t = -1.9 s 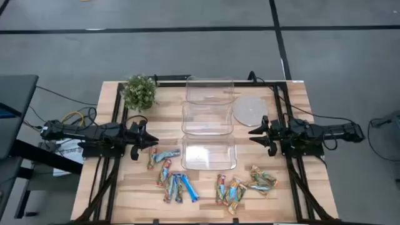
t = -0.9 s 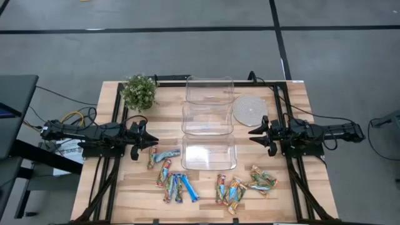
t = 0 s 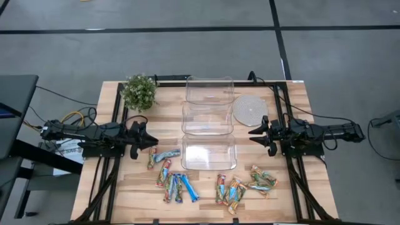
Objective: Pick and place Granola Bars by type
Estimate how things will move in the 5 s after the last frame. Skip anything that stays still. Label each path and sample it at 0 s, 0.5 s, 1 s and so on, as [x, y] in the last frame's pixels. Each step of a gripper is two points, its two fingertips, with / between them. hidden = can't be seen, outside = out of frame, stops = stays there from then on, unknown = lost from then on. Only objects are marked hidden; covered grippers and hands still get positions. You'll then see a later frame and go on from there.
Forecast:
robot's left gripper: [159, 142]/[158, 144] [159, 140]/[159, 141] [154, 133]/[153, 136] [163, 127]/[163, 130] [170, 132]/[170, 135] [166, 142]/[166, 145] [167, 150]/[167, 157] [169, 152]/[169, 159] [169, 152]/[169, 158] [169, 156]/[169, 157] [172, 151]/[172, 151]

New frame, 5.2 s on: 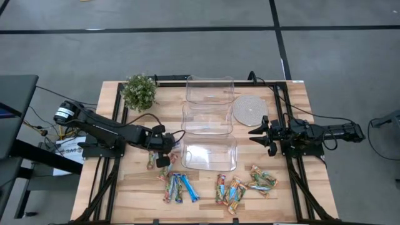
light blue granola bar: [168, 148] [168, 144] [169, 129] [169, 113] [170, 107] [170, 95] [177, 87] [184, 78] [193, 77] [201, 81] [202, 83]
robot's left gripper: [171, 148]/[171, 148] [172, 145]/[172, 145] [171, 128]/[171, 128] [172, 108]/[172, 108] [172, 106]/[172, 106] [170, 87]/[170, 87] [173, 70]/[173, 70] [180, 70]/[180, 70] [196, 72]/[196, 72] [202, 81]/[202, 81] [202, 81]/[202, 81]

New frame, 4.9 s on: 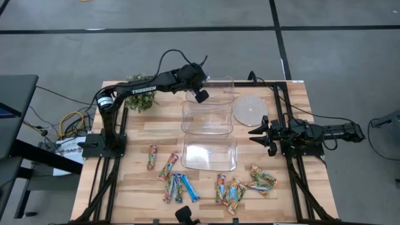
light blue granola bar: [202, 83] [200, 86] [196, 88] [195, 90] [196, 92] [196, 93] stops
robot's left gripper: [202, 83]/[202, 83] [202, 82]/[202, 82] [197, 84]/[197, 84] [197, 88]/[197, 88] [196, 87]/[196, 87] [194, 88]/[197, 88] [200, 86]/[202, 87] [203, 79]/[206, 80] [215, 84]/[216, 87] [222, 106]/[223, 109] [217, 163]/[217, 167]

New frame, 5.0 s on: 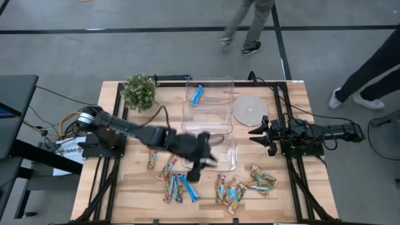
dark blue granola bar: [178, 188] [178, 188] [178, 188] [178, 188] [178, 188] [178, 188] [178, 188] [179, 188] [179, 188] [179, 180] [179, 170]
robot's left gripper: [217, 163]/[217, 167] [200, 196]/[198, 200] [190, 187]/[191, 190] [171, 182]/[175, 183] [174, 183]/[177, 184] [173, 184]/[178, 186] [175, 188]/[182, 189] [175, 186]/[182, 189] [178, 188]/[180, 188] [177, 188]/[178, 189] [181, 176]/[182, 176]

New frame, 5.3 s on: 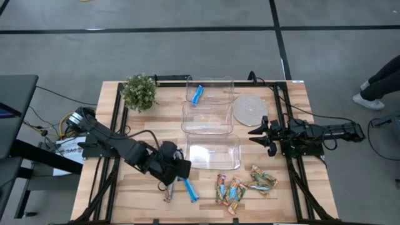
dark blue granola bar: [179, 164] [177, 138] [176, 111] [180, 100] [187, 85] [196, 78] [201, 81] [203, 86] [204, 90] [204, 92] [204, 94]
robot's left gripper: [182, 166]/[183, 166] [182, 134]/[183, 134] [181, 111]/[182, 112] [183, 103]/[184, 104] [189, 82]/[190, 83] [200, 78]/[201, 78] [204, 81]/[204, 81] [205, 89]/[206, 89] [203, 90]/[204, 90] stops

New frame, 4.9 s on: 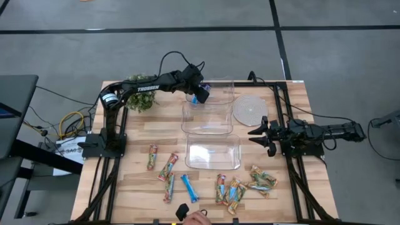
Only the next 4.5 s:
robot's left gripper: [202, 90]/[204, 92] [203, 89]/[205, 91] [204, 82]/[207, 85] [197, 69]/[199, 72] [195, 71]/[198, 73] [206, 109]/[206, 113] [193, 170]/[189, 174] [186, 186]/[181, 191] [183, 183]/[179, 187] [181, 185]/[177, 189]

